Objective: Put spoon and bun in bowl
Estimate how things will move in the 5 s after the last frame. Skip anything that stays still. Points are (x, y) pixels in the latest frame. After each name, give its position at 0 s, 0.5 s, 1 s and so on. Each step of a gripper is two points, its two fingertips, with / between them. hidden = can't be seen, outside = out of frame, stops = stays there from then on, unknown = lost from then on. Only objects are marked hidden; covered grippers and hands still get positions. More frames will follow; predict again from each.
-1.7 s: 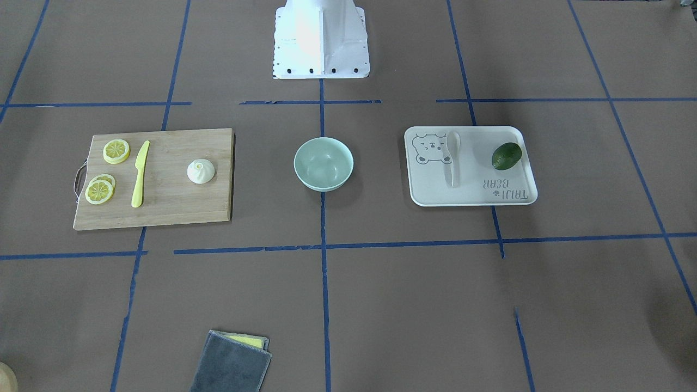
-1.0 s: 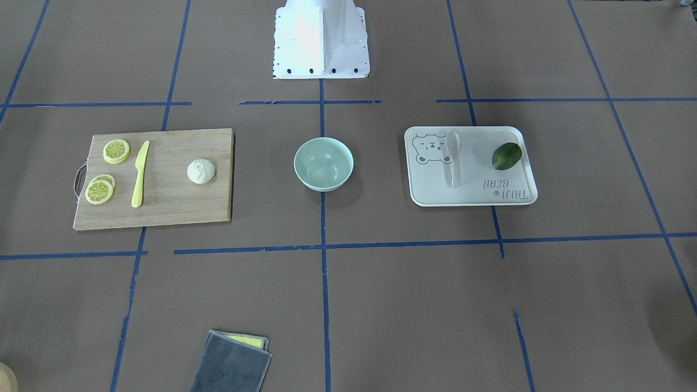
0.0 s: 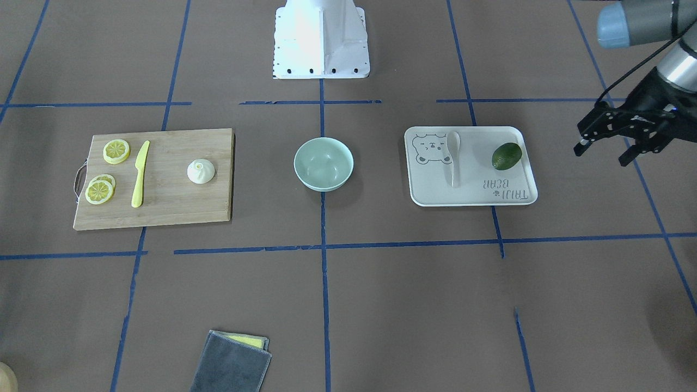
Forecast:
white spoon: (454, 157) (454, 157) (454, 157) (454, 157) (454, 157) (454, 157) (454, 157) (447, 157) (432, 158) (416, 159) (388, 164)
robot's left gripper: (621, 162)/(579, 153) (528, 172)/(490, 167) (486, 171)/(452, 170) (472, 173)/(443, 174) (465, 175)/(447, 175) (463, 174)/(449, 174) (461, 172)/(446, 172) (457, 169)/(449, 169) (452, 159)/(445, 160) (413, 168)/(406, 168) (383, 182)/(377, 182)
robot's right gripper: outside outside outside outside (9, 176)/outside (17, 178)/outside (20, 178)/outside (23, 178)/outside (65, 183)/(25, 188) (150, 190)/(110, 194) (203, 182)/(165, 185)

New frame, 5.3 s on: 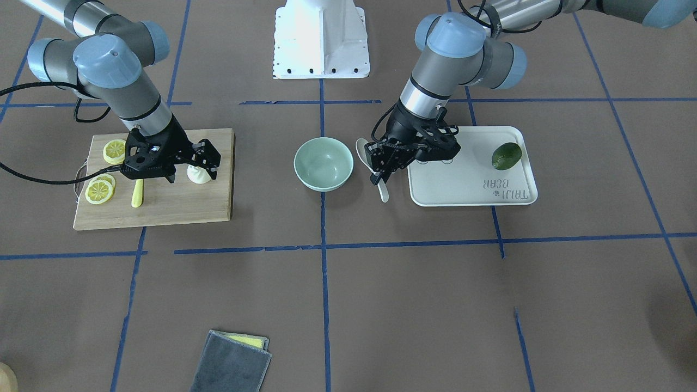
white spoon: (371, 168) (367, 169) (362, 170) (356, 171) (337, 168) (330, 170) (328, 173) stops
white bun: (200, 171) (201, 168) (201, 165) (201, 163) (199, 166) (224, 165) (260, 162) (297, 159) (320, 156) (314, 165) (311, 161)
robot's left gripper: (380, 183)/(374, 183) (377, 183)/(371, 184) (377, 184)/(370, 185) (364, 186)/(358, 187) (342, 183)/(336, 184) (347, 175)/(323, 178) (381, 168)/(344, 170) (474, 190)/(431, 190) (585, 209)/(534, 205) outside/(641, 203) outside
robot's right gripper: (218, 175)/(181, 178) (221, 168)/(188, 171) (209, 163)/(201, 164) (208, 158)/(202, 158) (204, 162)/(200, 162) (211, 163)/(207, 163) (247, 155)/(243, 156) (300, 154)/(296, 155) (325, 149)/(321, 151) (339, 143)/(309, 150) (337, 138)/(299, 148)

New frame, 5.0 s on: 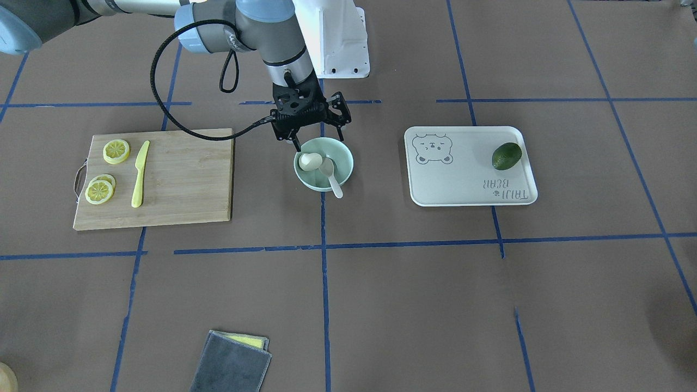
robot's right gripper: (337, 138)/(299, 148) (272, 147)/(230, 155) (177, 170)/(130, 180) (59, 177)/(5, 189) outside outside outside outside outside stops

